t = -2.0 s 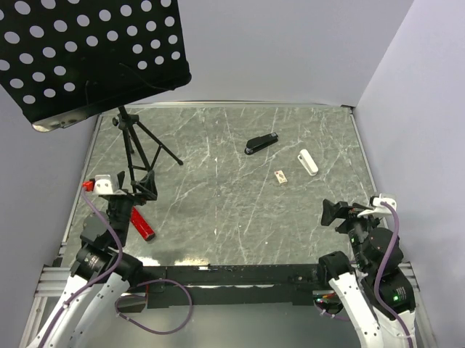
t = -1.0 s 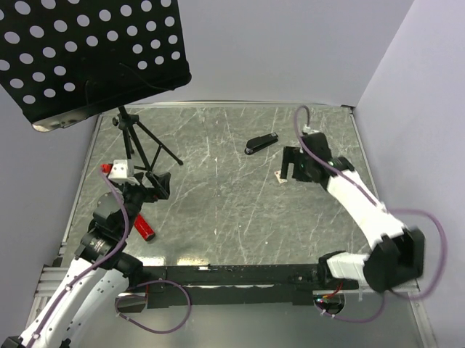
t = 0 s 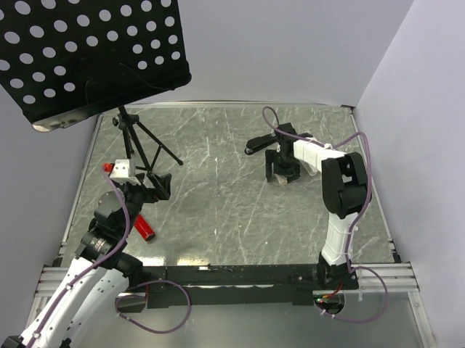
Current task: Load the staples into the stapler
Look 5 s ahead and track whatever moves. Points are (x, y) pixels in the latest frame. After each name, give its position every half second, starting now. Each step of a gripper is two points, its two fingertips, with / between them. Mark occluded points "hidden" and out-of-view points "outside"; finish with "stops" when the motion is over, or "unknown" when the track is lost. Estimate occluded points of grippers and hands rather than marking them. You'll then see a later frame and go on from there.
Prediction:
white staple box sleeve: (280, 177) (280, 177) hidden hidden (234, 215) stops
robot's left gripper: (144, 174)/(170, 174) (145, 174)/(170, 174) (148, 175)/(172, 176) (151, 175)/(175, 177) (152, 176)/(176, 177) (173, 188)/(194, 186) (192, 204)/(211, 199) (200, 212)/(219, 206) (209, 220)/(226, 216) (216, 216)/(221, 215) (219, 217)/(221, 216)
robot's right gripper: (269, 180)/(287, 181) (275, 181)/(284, 181) (258, 192)/(264, 190) (234, 229)/(240, 219) (237, 228)/(247, 214) (244, 211)/(257, 202) (235, 210)/(245, 208) (234, 213)/(241, 213) (235, 214)/(236, 214) stops

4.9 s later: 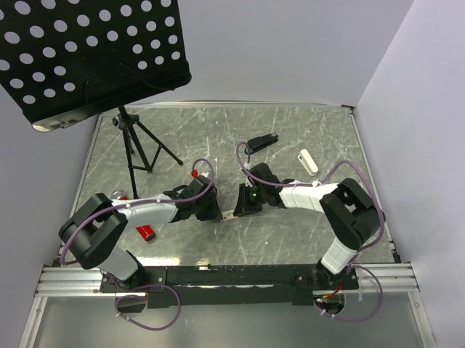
white staple box sleeve: (230, 215) (232, 215) (234, 215) (236, 214) (236, 214) (236, 214) (237, 214) (241, 213) (252, 213) (273, 215) (275, 214)
robot's left gripper: (218, 217)/(221, 216) (219, 216)/(219, 216) (217, 215)/(217, 215) (213, 216)/(220, 215) (219, 214)/(224, 214) (222, 215)/(225, 215) (223, 213)/(223, 213) (221, 213)/(221, 213) (221, 213)/(221, 213) (217, 213)/(220, 213) (207, 202)/(223, 200)
robot's right gripper: (234, 214)/(235, 214) (235, 214)/(236, 214) (239, 215)/(239, 215) (242, 213)/(242, 213) (242, 213)/(242, 213) (242, 213)/(242, 213) (242, 213)/(242, 213) (247, 213)/(247, 213) (255, 213)/(255, 213) (277, 218)/(277, 218) (283, 199)/(302, 207)

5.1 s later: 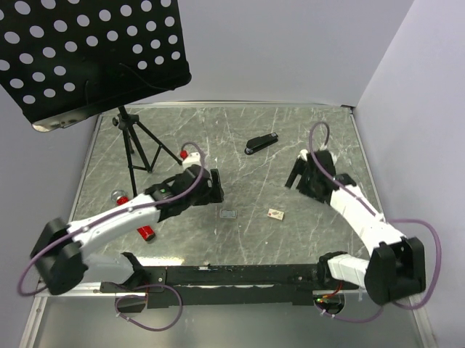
white stapler: (308, 162) (308, 162) (308, 162) (296, 162) (264, 173) (249, 200) (243, 214) (242, 214) (240, 214) (237, 215) (234, 212)
robot's left gripper: (199, 195)/(222, 192) (164, 170)/(190, 169) (163, 169)/(190, 171) (169, 169)/(195, 173) (191, 173)/(211, 188) (218, 188)/(223, 216) (237, 203)/(235, 228) (237, 211)/(237, 220) (235, 211)/(234, 220) (234, 213)/(233, 222) (223, 209)/(224, 217)
robot's right gripper: (289, 185)/(310, 195) (301, 153)/(322, 158) (298, 157)/(311, 156) (292, 156)/(298, 155) (257, 163)/(262, 160) (240, 202)/(243, 194) (236, 214)/(238, 205) (235, 216)/(237, 207) (233, 218)/(235, 207) (231, 218)/(232, 210) (243, 205)/(244, 196)

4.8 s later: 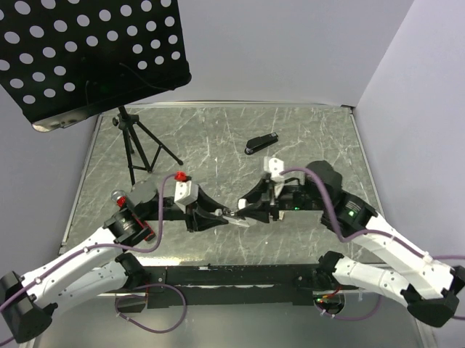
white stapler: (234, 215) (233, 205) (233, 200) (239, 197) (237, 207) (236, 209) (236, 210) (236, 210) (228, 196) (202, 200) (190, 203)
robot's left gripper: (228, 211)/(228, 219) (214, 206)/(215, 214) (215, 202)/(215, 211) (197, 179)/(209, 201) (231, 188)/(234, 209) (239, 200)/(239, 210) (242, 205)/(242, 212) (244, 210)/(244, 210) (239, 194)/(239, 195) (196, 192)/(196, 192) (186, 198)/(186, 198)
robot's right gripper: (237, 210)/(238, 201) (251, 195)/(252, 186) (250, 183)/(252, 175) (252, 188)/(254, 178) (246, 199)/(246, 189) (244, 200)/(245, 190) (244, 200)/(244, 190) (244, 200)/(244, 191) (248, 203)/(257, 181) (261, 186)/(281, 176) (260, 188)/(281, 181)

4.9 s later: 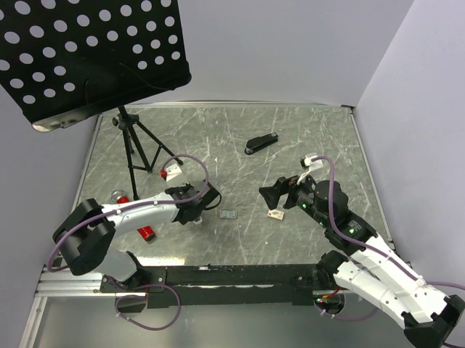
gray staple box tray: (229, 214) (229, 214) (229, 214) (229, 214) (229, 214) (229, 214) (228, 215) (237, 215) (244, 215) stops
silver staple strip: (229, 214) (229, 214) (229, 214) (229, 214) (229, 214) (229, 214) (228, 215) (237, 215) (244, 215) stops
robot's left gripper: (186, 198)/(186, 198) (187, 199)/(189, 197) (181, 205)/(196, 196) (176, 192)/(197, 179) (140, 176)/(162, 165) (127, 174)/(151, 162) stops
robot's right gripper: (260, 188)/(281, 181) (259, 192)/(279, 184) (256, 194)/(276, 186) (250, 196)/(270, 193) (231, 207)/(247, 205) (216, 207)/(236, 201) (221, 212)/(241, 204) (232, 213)/(252, 203) (241, 208)/(250, 205) (243, 211)/(247, 209) (243, 211)/(249, 211)

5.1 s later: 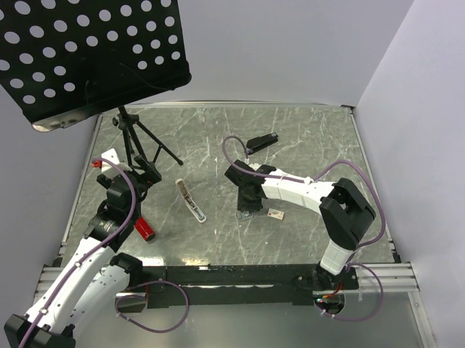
silver staple strip: (244, 215) hidden hidden hidden hidden hidden (227, 191) (224, 192) (210, 247) (210, 260) hidden
robot's left gripper: (127, 175)/(151, 163) (127, 175)/(152, 163) (128, 175)/(152, 163) (128, 175)/(152, 163) (128, 174)/(152, 163) (153, 174)/(176, 169) (195, 177)/(209, 178) (216, 192)/(225, 183) (214, 191)/(223, 177) (173, 184)/(191, 173) (129, 180)/(154, 169)
robot's right gripper: (243, 210)/(249, 211) (245, 213)/(251, 214) (247, 214)/(251, 215) (249, 213)/(252, 213) (248, 207)/(251, 208) (241, 200)/(244, 200) (229, 198)/(231, 197) (224, 193)/(226, 191) (226, 193)/(228, 191) (220, 229)/(228, 220) (210, 257)/(212, 247)

